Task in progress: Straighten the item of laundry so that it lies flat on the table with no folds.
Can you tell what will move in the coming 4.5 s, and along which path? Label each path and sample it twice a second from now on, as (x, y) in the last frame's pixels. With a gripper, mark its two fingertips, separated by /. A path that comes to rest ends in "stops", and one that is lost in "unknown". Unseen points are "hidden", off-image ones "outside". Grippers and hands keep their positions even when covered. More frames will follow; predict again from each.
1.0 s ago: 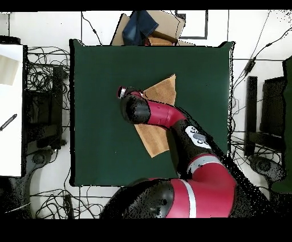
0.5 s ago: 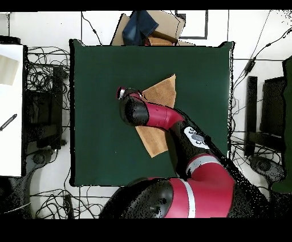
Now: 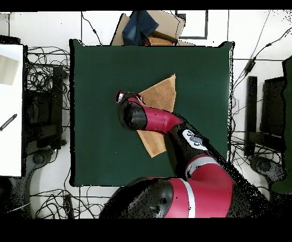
gripper: (122, 90)/(131, 92) (121, 96)/(129, 97) (119, 100)/(128, 101) stops

